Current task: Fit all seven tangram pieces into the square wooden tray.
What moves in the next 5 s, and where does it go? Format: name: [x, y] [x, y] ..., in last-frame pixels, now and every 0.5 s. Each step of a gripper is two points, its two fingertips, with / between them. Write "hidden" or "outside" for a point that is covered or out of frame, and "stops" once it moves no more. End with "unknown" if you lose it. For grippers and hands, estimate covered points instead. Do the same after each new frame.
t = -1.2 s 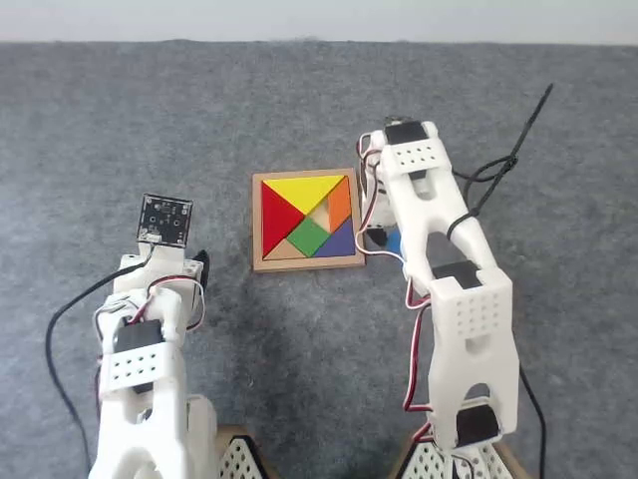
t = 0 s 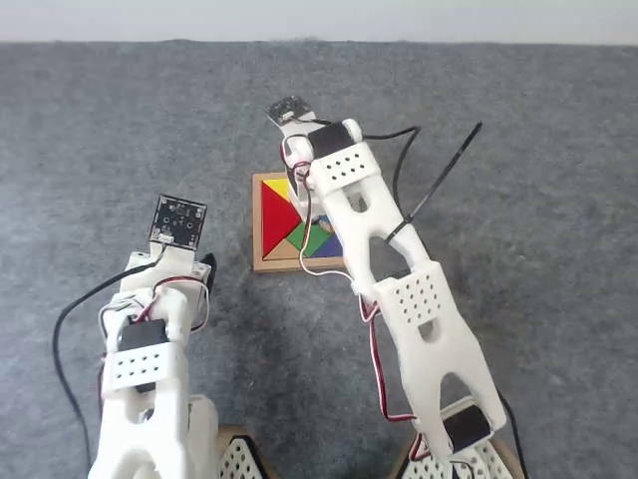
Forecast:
left gripper: [210, 255]/[203, 256] [212, 256]/[205, 257] [214, 256]/[207, 258] [214, 262]/[207, 263] [213, 272]/[206, 271] [212, 281]/[205, 279] [210, 281]/[203, 279] stops
right gripper: [333, 212]/[316, 221] [338, 197]/[320, 204] [343, 182]/[323, 188] [367, 198]/[350, 203] [405, 235]/[391, 237] [443, 272]/[433, 272] [460, 302]/[451, 301] [478, 331]/[469, 329] [485, 342]/[477, 340] stops

